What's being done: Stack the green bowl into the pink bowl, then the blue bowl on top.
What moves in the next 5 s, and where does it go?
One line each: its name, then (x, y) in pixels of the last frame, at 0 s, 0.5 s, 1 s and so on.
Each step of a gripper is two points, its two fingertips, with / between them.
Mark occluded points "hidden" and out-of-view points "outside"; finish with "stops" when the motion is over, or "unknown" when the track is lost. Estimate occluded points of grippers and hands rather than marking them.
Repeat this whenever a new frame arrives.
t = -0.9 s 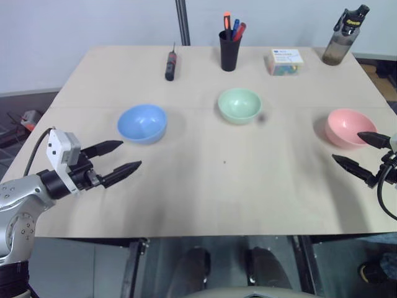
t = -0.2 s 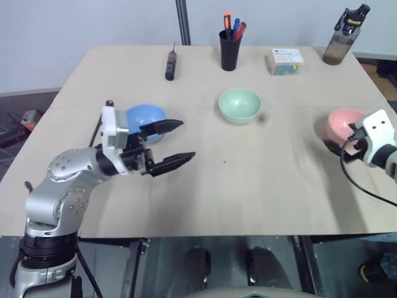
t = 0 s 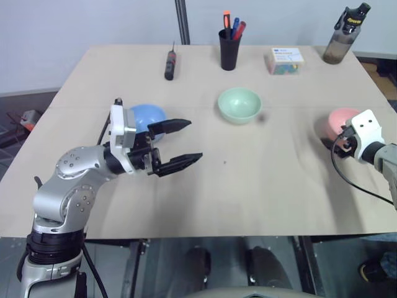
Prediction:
pink bowl: (350, 127) (345, 125) (247, 148) (243, 151) (243, 151) (241, 151) (241, 151) (241, 151) (244, 152) stops
green bowl: (239, 106) (239, 106) (243, 105) (244, 105) (243, 103) (241, 92) (241, 118) (241, 145) (245, 146) stops
blue bowl: (142, 124) (142, 124) (146, 122) (148, 122) (143, 120) (140, 120) (141, 122) (142, 124) (138, 119) (142, 116) (194, 118)
left gripper: (192, 122)/(203, 154) (188, 122)/(202, 151) (173, 115)/(193, 140) (195, 100)/(206, 129) (234, 102)/(232, 116) (228, 99)/(224, 108) (223, 102)/(220, 120) (218, 106)/(216, 132) (160, 114)/(166, 131) (144, 124)/(146, 132) (193, 131)/(192, 139)
right gripper: (341, 127)/(320, 138) (326, 131)/(319, 134) (239, 163)/(235, 169) (254, 134)/(238, 160) (289, 120)/(264, 143) (302, 123)/(275, 145) (302, 131)/(278, 158) (301, 139)/(280, 171) (278, 133)/(263, 166) (274, 133)/(260, 166) (297, 140)/(278, 172)

